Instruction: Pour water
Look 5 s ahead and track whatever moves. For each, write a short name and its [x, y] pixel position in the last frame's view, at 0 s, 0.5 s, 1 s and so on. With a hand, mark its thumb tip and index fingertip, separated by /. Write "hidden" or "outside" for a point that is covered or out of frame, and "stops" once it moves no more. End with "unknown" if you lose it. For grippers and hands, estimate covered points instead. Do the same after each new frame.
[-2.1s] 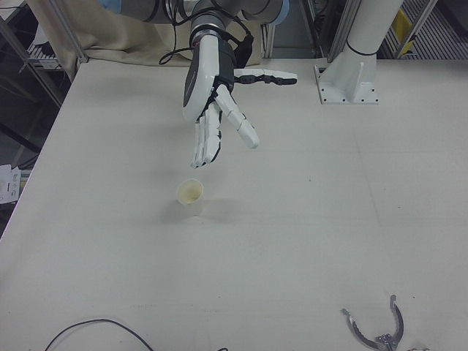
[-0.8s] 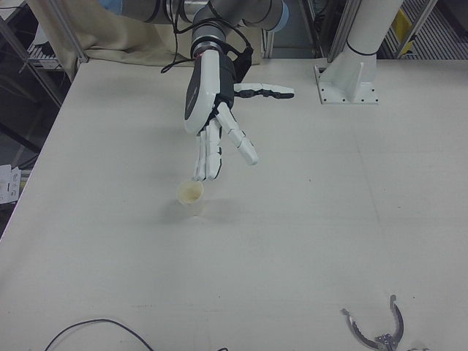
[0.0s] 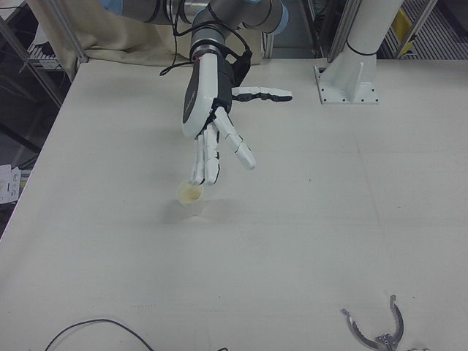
left robot hand: [290, 96]/[252, 167] [290, 96]/[252, 167] [289, 97]/[250, 168] [288, 98]/[248, 169] [284, 107]/[241, 179] [273, 132]/[226, 204] [262, 156]/[211, 228] [228, 160]/[176, 225] [192, 160]/[138, 217] [201, 170]/[156, 227] [210, 180]/[174, 237]

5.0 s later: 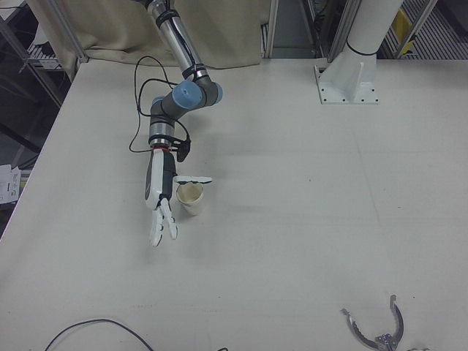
white plastic cup: [191, 197] [191, 197] [191, 197] [191, 197] [191, 197] [191, 196] [194, 194] [196, 192] [205, 189] [217, 185] [222, 182]
left robot hand: [211, 180]/[174, 238] [208, 167]/[174, 226] [206, 154]/[173, 213] [199, 163]/[165, 220] [198, 171]/[166, 226] [209, 175]/[180, 225] [212, 177]/[190, 215] [215, 179]/[199, 204] [224, 179]/[211, 200] [236, 177]/[223, 199] [243, 175]/[230, 198]

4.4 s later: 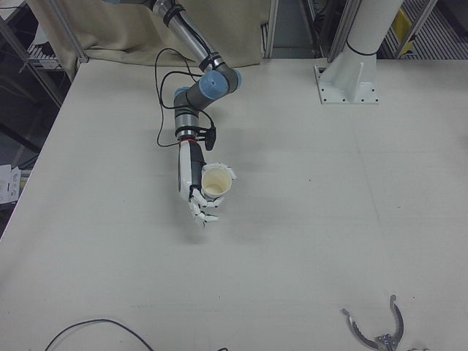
white plastic cup: [216, 185] [222, 183] [227, 180] [280, 162] [336, 142] [358, 134] [375, 128] [374, 128] [363, 132] [347, 138] [300, 165]
brown cup: hidden hidden [467, 192] [437, 175] [406, 158] [402, 156] [401, 155] [409, 155] [422, 156] [433, 156] hidden
left robot hand: [235, 178]/[222, 199] [242, 176]/[229, 198] [249, 173]/[236, 197] [293, 150]/[294, 180] [339, 125]/[356, 163] [366, 117]/[386, 147] [391, 111]/[412, 132] [393, 108]/[413, 129] [382, 108]/[398, 134] [366, 112]/[379, 143] [322, 149]/[322, 177]
right robot hand: outside outside outside outside [391, 142]/[396, 165] [390, 141]/[395, 164] [389, 141]/[395, 163] [397, 141]/[403, 163] [409, 141]/[416, 165] [420, 142]/[429, 166] outside

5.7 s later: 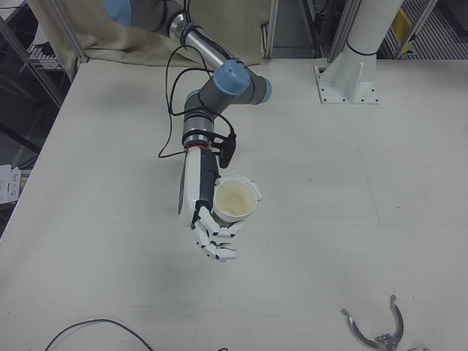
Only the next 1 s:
white plastic cup: [235, 203] [239, 206] [244, 209]

